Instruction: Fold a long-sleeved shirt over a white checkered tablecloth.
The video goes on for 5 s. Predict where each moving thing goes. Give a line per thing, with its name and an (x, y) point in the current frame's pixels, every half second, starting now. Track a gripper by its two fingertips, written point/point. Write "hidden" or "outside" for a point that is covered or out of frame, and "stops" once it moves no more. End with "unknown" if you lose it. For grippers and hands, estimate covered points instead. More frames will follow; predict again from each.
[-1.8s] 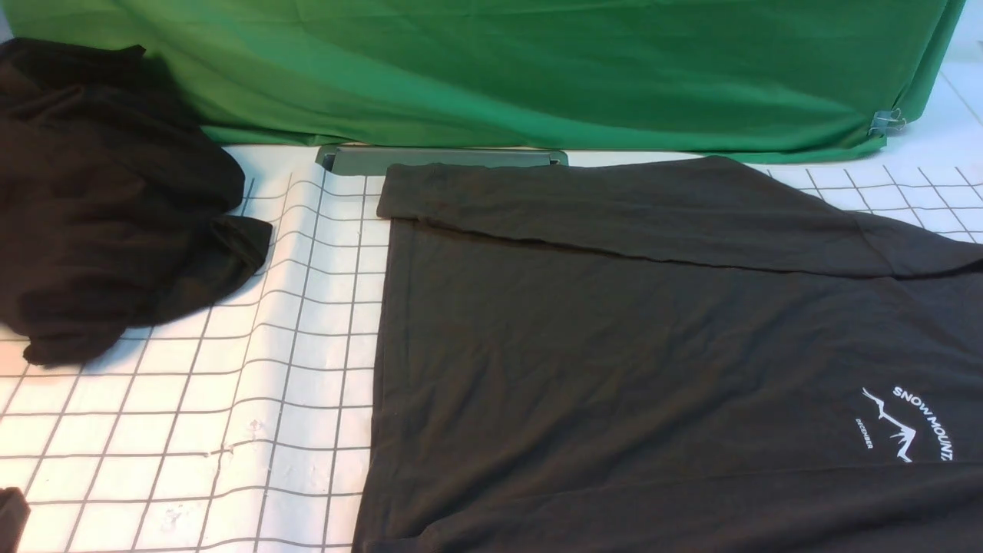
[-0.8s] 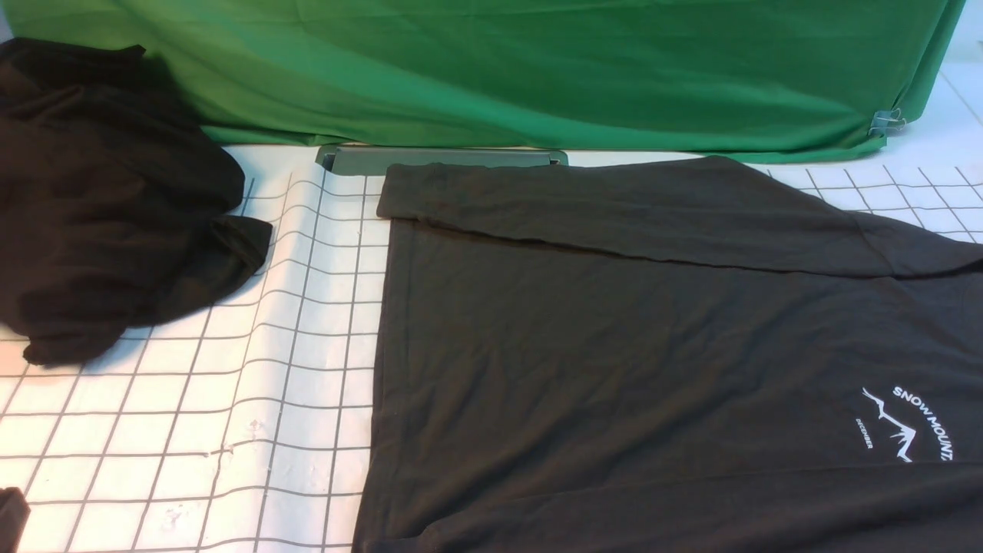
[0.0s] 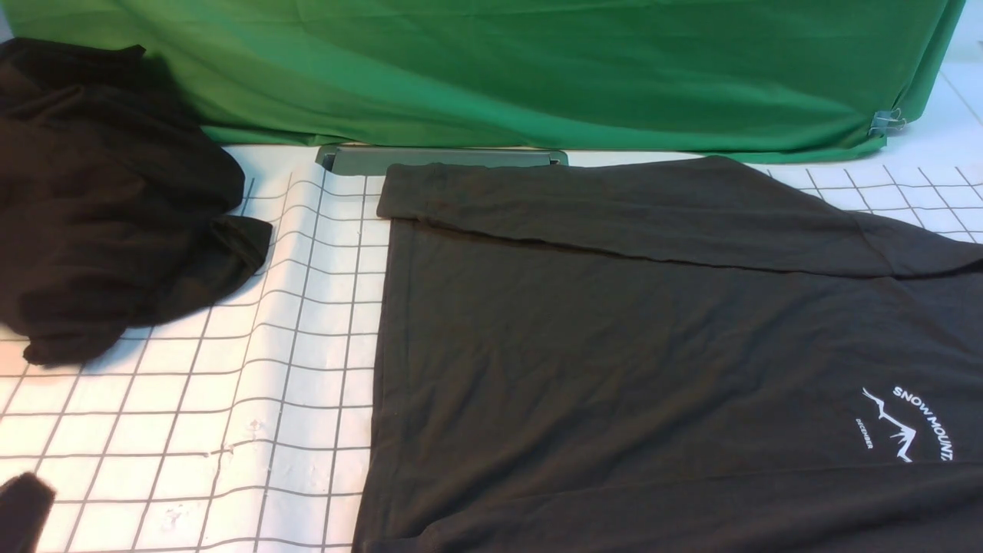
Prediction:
robot's left gripper: (35, 486)/(35, 486) (28, 458)/(28, 458) outside (317, 490)/(318, 490) (370, 547)/(402, 551) (357, 544)/(397, 551) (371, 547)/outside (365, 534)/(405, 543) outside outside (416, 434)/(420, 434)
robot's right gripper: outside outside outside outside outside outside outside stops

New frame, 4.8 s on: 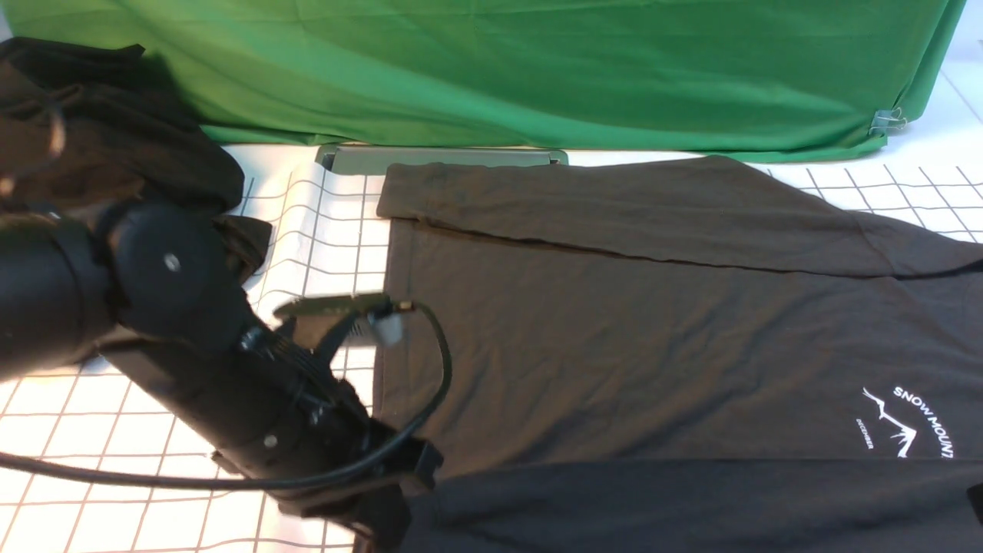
robot's left gripper: (388, 527)/(391, 528) (422, 260)/(425, 259) (420, 236)/(425, 234) (367, 194)/(403, 172) (382, 224)/(407, 202) (387, 199)/(400, 187) (411, 111)/(412, 110) (378, 348)/(379, 348) (351, 456)/(393, 448) outside outside
robot's right gripper: (981, 504)/outside (978, 498)/outside (975, 492)/outside (974, 492)/outside (973, 492)/outside (974, 498)/outside (976, 509)/outside (975, 503)/outside (974, 498)/outside (972, 485)/outside (970, 487)/outside

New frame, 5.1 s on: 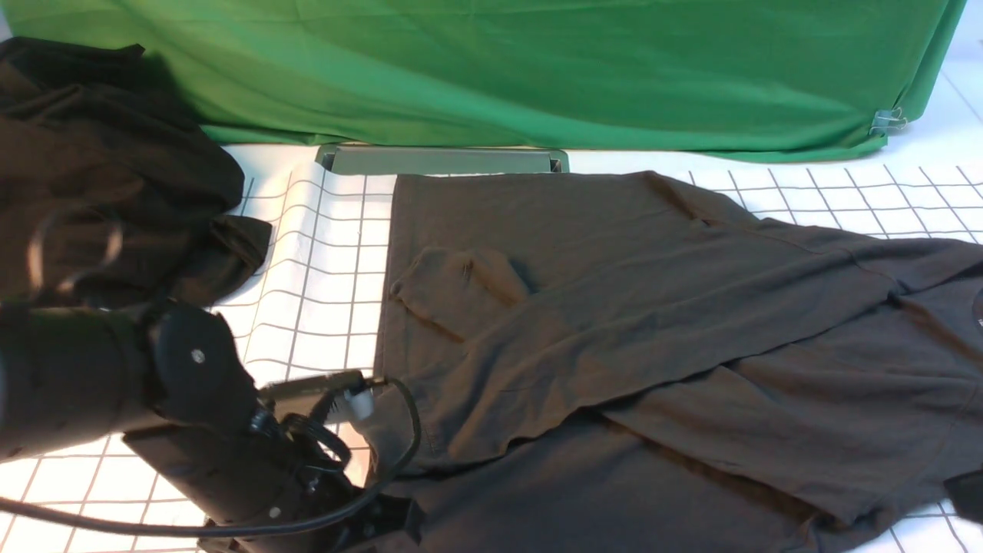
dark long-sleeved shirt: (665, 375) (660, 378) (656, 380) (655, 382) (654, 383) (653, 384) (651, 387) (648, 394) (641, 399) (636, 359) (631, 322)
robot's left gripper: outside outside outside outside (311, 551)/(313, 551) outside outside outside (279, 465)/(281, 465) (314, 290)/(316, 289) (356, 204)/(357, 203)
robot's right gripper: (954, 496)/outside outside/(876, 524) outside/(826, 516) (810, 542)/(812, 536) outside/(810, 524) outside/(819, 525) (781, 543)/(792, 521) outside (824, 506)/(825, 503) (762, 301)/(764, 299) (721, 239)/(724, 238)

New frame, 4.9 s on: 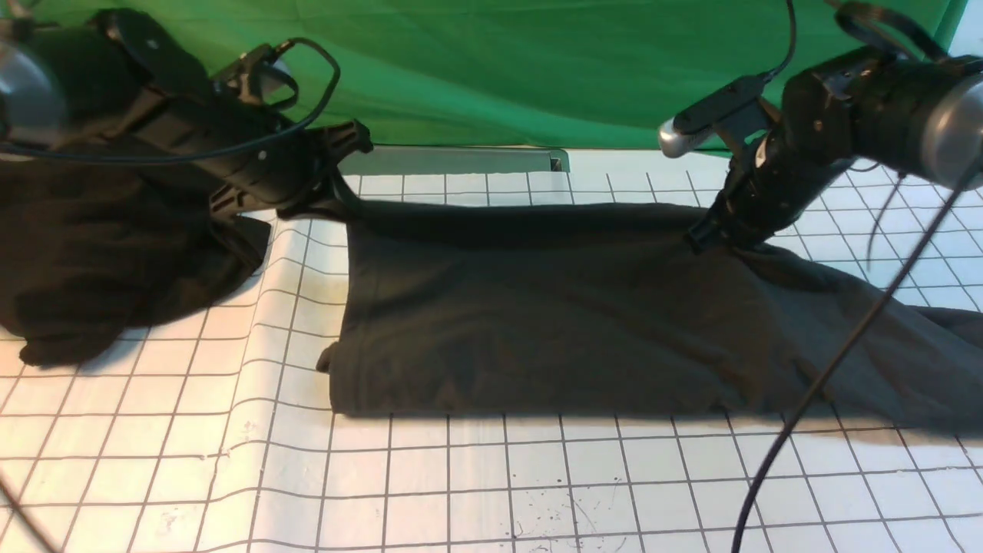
robot's left gripper: (352, 210)/(354, 210) (350, 228)/(363, 223) (347, 121)/(379, 106) (343, 142)/(349, 140) (339, 137)/(347, 135) (334, 139)/(343, 137) (334, 138)/(343, 136) (334, 135)/(343, 133) stops
robot's right gripper: (730, 235)/(732, 234) (702, 256)/(723, 245) (843, 176)/(874, 160) outside outside outside outside outside outside outside outside

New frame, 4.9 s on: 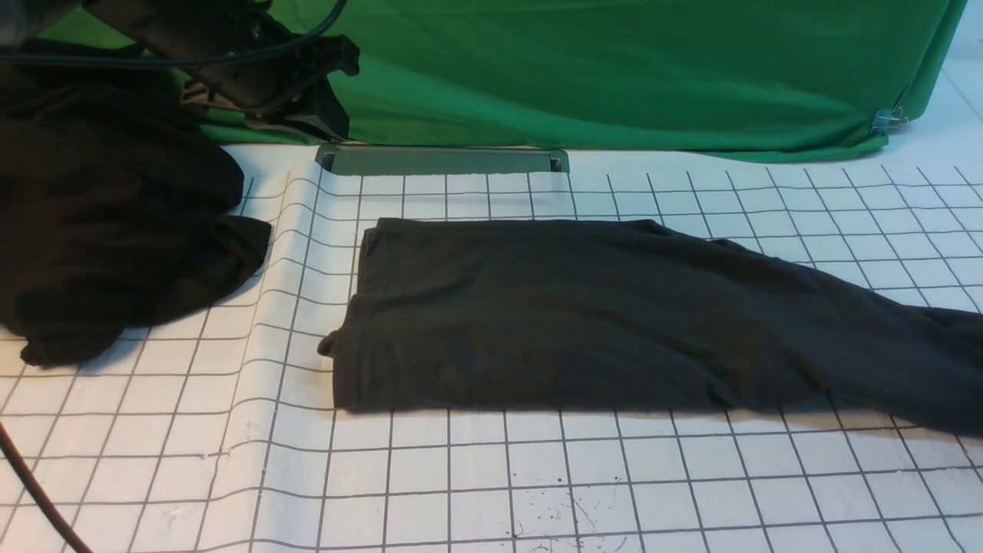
dark long-sleeved shirt: (637, 324) (642, 320) (642, 324) (642, 324) (651, 326) (665, 328) (683, 319) (630, 318) (586, 321) stops
robot's left gripper: (333, 129)/(343, 127) (333, 129)/(343, 127) (334, 133)/(343, 131) (334, 137)/(343, 135) (334, 139)/(343, 137) (329, 142)/(339, 140) (329, 144)/(339, 142) (329, 144)/(340, 142) (329, 144)/(342, 142) (330, 191)/(345, 188) (379, 363)/(418, 355)
robot's right gripper: outside outside outside outside outside outside outside (699, 156)/(701, 157) (438, 267)/(476, 270) (658, 235)/(730, 227) (739, 413)/(805, 400)

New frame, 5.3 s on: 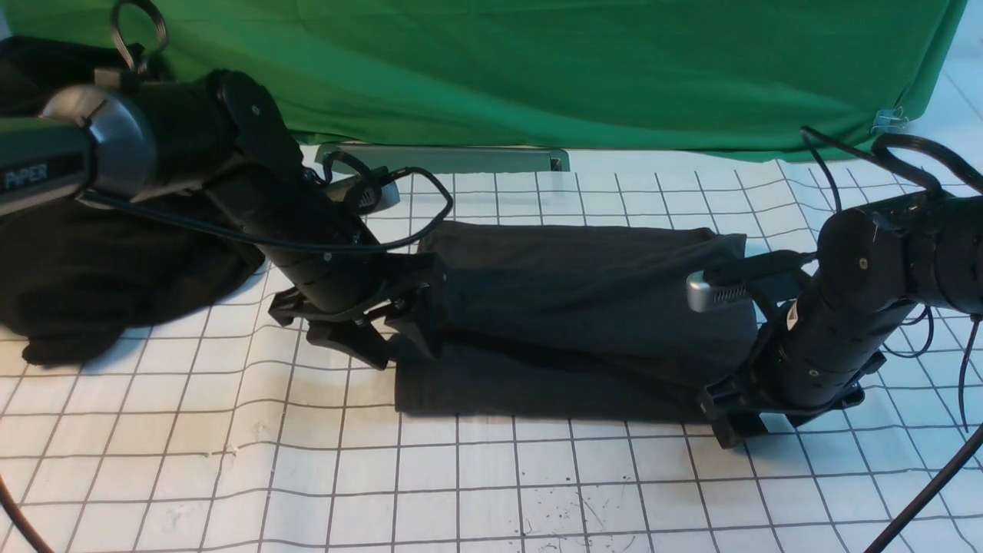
dark long-sleeved shirt: (579, 323) (586, 326) (603, 361) (606, 417) (602, 424) stops
robot's left gripper: (389, 359)/(433, 351) (424, 393)/(447, 388) (419, 414)/(420, 414) (407, 495)/(418, 494) (373, 405)/(423, 408) (402, 326)/(413, 326) (407, 311)/(407, 311) (395, 298)/(396, 298) (400, 268)/(400, 268) (401, 271)/(401, 271) (305, 174)/(305, 174)
robot's right gripper: (719, 433)/(780, 419) (736, 411)/(743, 409) (798, 427)/(804, 425) (796, 518)/(834, 506) (892, 462)/(904, 457) outside outside outside outside outside outside

